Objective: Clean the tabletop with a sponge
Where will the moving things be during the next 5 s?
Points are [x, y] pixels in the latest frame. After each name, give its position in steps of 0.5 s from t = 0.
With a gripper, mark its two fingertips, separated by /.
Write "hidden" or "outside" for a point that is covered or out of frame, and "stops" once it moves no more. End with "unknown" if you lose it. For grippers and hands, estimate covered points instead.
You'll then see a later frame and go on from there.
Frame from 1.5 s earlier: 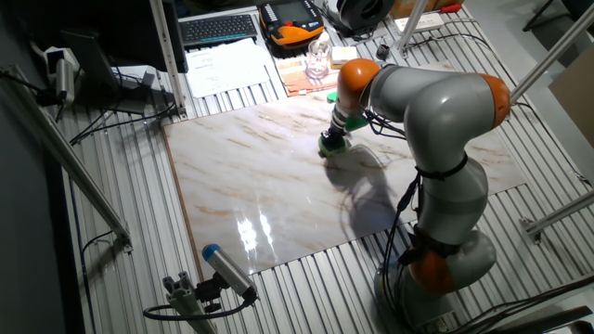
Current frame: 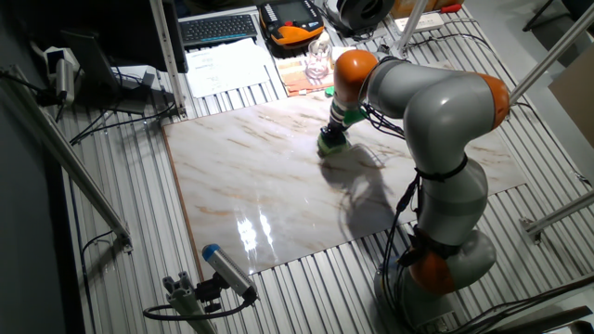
green sponge: [331, 145] [332, 145] [332, 146] [334, 145] [336, 144] [340, 143] [347, 143] [355, 143] [360, 144] stops
gripper: [331, 137]/[332, 136] [331, 139]/[332, 138] [330, 141]/[331, 140] [332, 140]/[333, 140] [335, 138]/[337, 137] [338, 138]/[340, 138] [347, 140]/[348, 139] [354, 136]/[355, 136] [359, 139]/[360, 138] [364, 141]/[365, 140] [365, 141]/[366, 140]

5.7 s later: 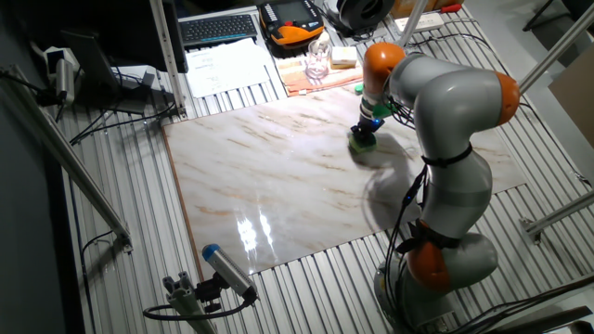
green sponge: [362, 142] [360, 141] [355, 139] [352, 137] [355, 138] [352, 140] [345, 141] [337, 143] [330, 148] [320, 153] [309, 159]
gripper: [361, 138]/[362, 137] [359, 136]/[361, 136] [355, 133]/[356, 133] [351, 132]/[353, 131] [355, 133]/[356, 132] [351, 132]/[353, 132] [345, 133]/[346, 133] [338, 136]/[339, 135] [329, 142]/[330, 141] [318, 148]/[320, 148] [309, 154]/[310, 154]

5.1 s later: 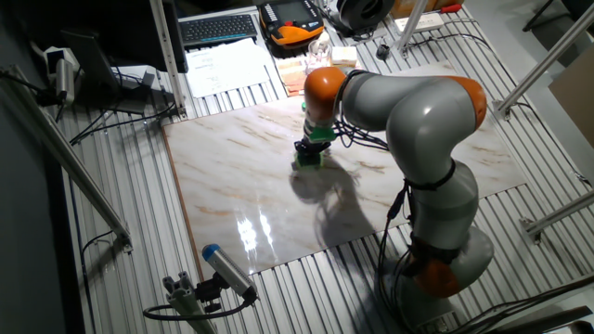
green sponge: [307, 161] [301, 163] [301, 161] [304, 155] [307, 148] [313, 143] [320, 138] [330, 135] [338, 134] [342, 133] [343, 133]
gripper: [307, 155]/[308, 155] [301, 157]/[302, 157] [300, 155]/[302, 155] [304, 146]/[305, 146] [308, 141]/[309, 140] [313, 136]/[314, 136] [321, 131]/[322, 130] [329, 129]/[330, 129] [337, 127]/[338, 127] [343, 129]/[344, 128] [341, 129]/[343, 129]

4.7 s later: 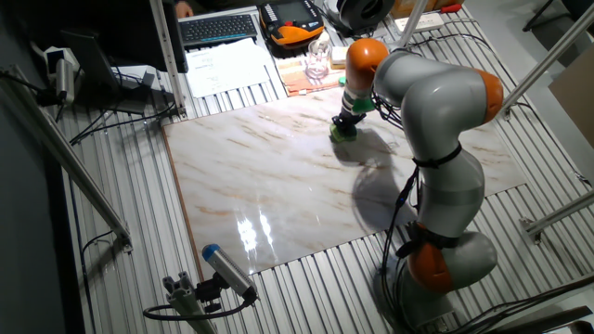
green sponge: [343, 133] [343, 133] [343, 133] [343, 133] [343, 132] [343, 132] [345, 132] [347, 132] [351, 131] [357, 128] [363, 125]
gripper: [343, 129]/[344, 129] [341, 129]/[342, 129] [341, 129]/[342, 129] [341, 129]/[342, 129] [341, 129]/[342, 129] [341, 125]/[342, 125] [343, 126]/[344, 126] [344, 127]/[345, 126] [351, 124]/[352, 124] [359, 120]/[360, 120] [362, 119]/[364, 119]

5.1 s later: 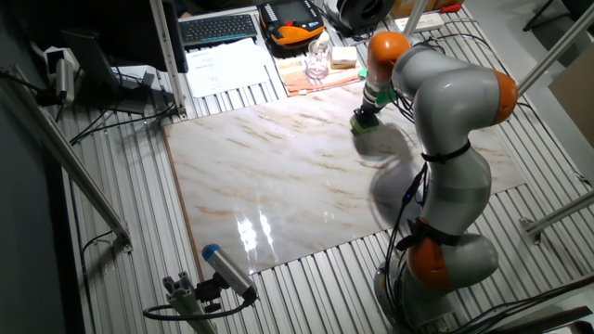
green sponge: [365, 124] [371, 122] [371, 121] [363, 120] [354, 120] [346, 119] [340, 120] [334, 123] [326, 127] stops
gripper: [363, 119]/[365, 118] [369, 117]/[370, 116] [370, 117]/[371, 117] [361, 113]/[362, 113] [352, 114]/[353, 114] [344, 114]/[345, 114] [338, 115]/[340, 115] [333, 118]/[334, 118] [325, 123]/[326, 123] [321, 125]/[322, 124] [320, 121]/[321, 121]

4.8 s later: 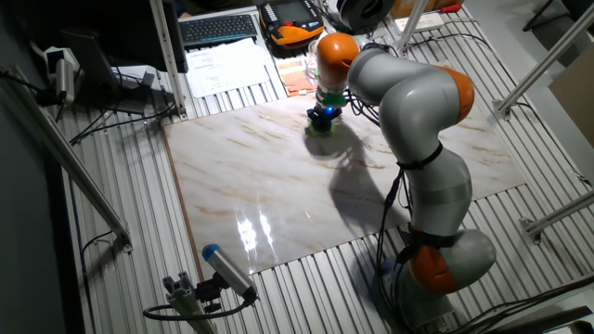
green sponge: [321, 128] [324, 123] [331, 121] [339, 118] [348, 114] [359, 113] [364, 113] [360, 112] [354, 110] [346, 110] [336, 112]
gripper: [319, 124]/[320, 123] [324, 118]/[325, 117] [329, 116]/[330, 116] [340, 111]/[341, 111] [346, 109]/[347, 109] [358, 108]/[359, 108] [365, 110]/[366, 110] [360, 108]/[361, 107] [354, 105]/[355, 105] [344, 105]/[345, 105] [336, 107]/[337, 107]

